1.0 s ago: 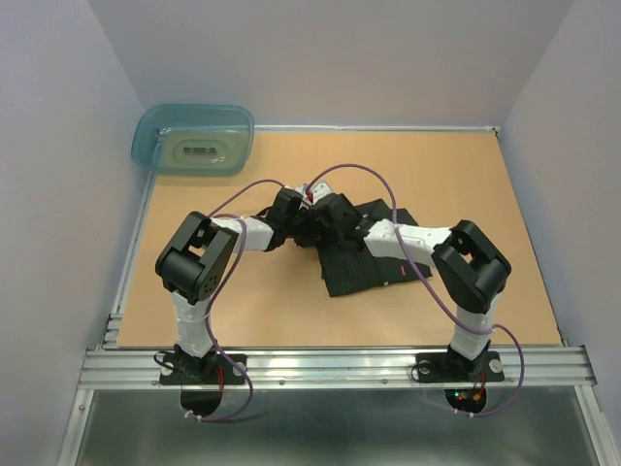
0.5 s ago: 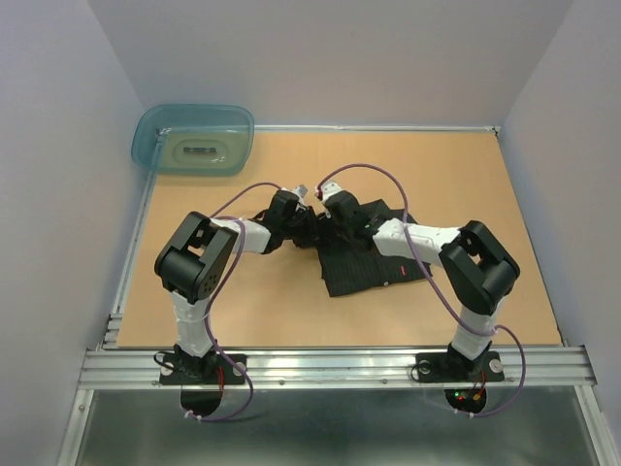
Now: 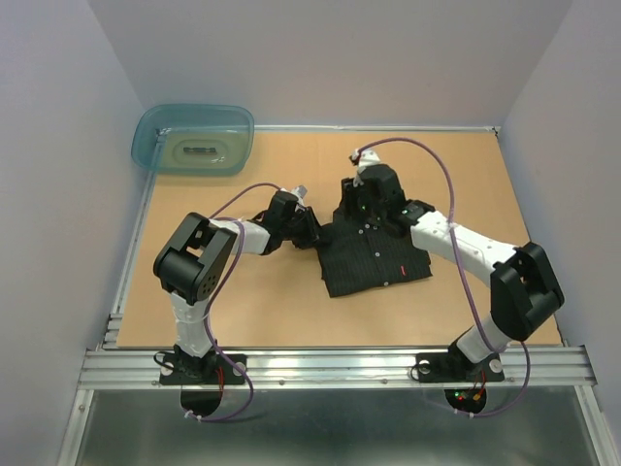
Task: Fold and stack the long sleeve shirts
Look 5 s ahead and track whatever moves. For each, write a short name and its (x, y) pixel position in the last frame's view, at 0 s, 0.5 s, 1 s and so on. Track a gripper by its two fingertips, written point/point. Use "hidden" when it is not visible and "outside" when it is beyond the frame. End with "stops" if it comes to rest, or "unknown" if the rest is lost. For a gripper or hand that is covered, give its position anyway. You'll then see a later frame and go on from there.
robot's left gripper: (326, 242)/(330, 240) (326, 242)/(330, 240) (326, 242)/(330, 240) (326, 242)/(330, 240) (326, 242)/(330, 240) (325, 242)/(330, 241) (323, 244)/(328, 243) (294, 219)/(312, 214) (229, 223)/(259, 215) (237, 238)/(266, 231) (281, 259)/(305, 251)
robot's right gripper: (342, 203)/(352, 200) (357, 208)/(357, 208) (335, 204)/(335, 204) (336, 218)/(336, 218) (336, 209)/(336, 209) (329, 226)/(330, 226) (329, 222)/(332, 224) (371, 178)/(391, 189) (392, 250)/(405, 271) (395, 267)/(403, 293) (388, 264)/(394, 286)

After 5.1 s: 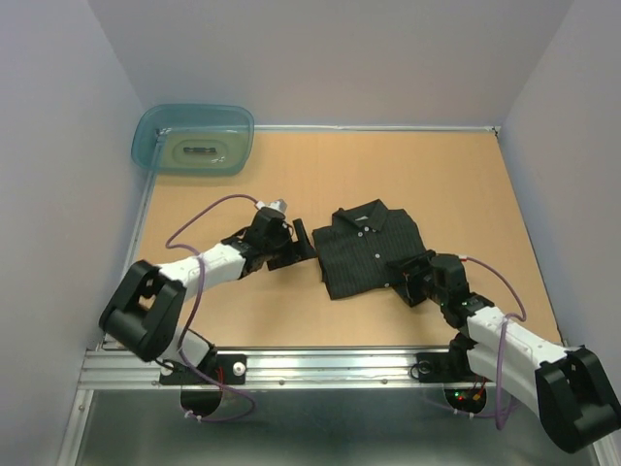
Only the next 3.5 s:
dark pinstriped button-up shirt: (372, 249) (380, 242) (386, 222) (405, 187) (439, 160) (448, 153) (452, 155) (452, 155)
robot's left gripper: (293, 261)/(316, 254) (326, 243)/(343, 238) (301, 209)/(326, 200) (226, 189)/(253, 179) (212, 199)/(239, 187) (211, 198)/(238, 187) (208, 199)/(236, 187) (127, 192)/(166, 174)
robot's right gripper: (388, 264)/(393, 284) (395, 273)/(395, 273) (397, 252)/(397, 252) (417, 210)/(417, 210) (455, 183)/(455, 183) (462, 177)/(462, 177) (482, 147)/(492, 174) (513, 131)/(542, 154)

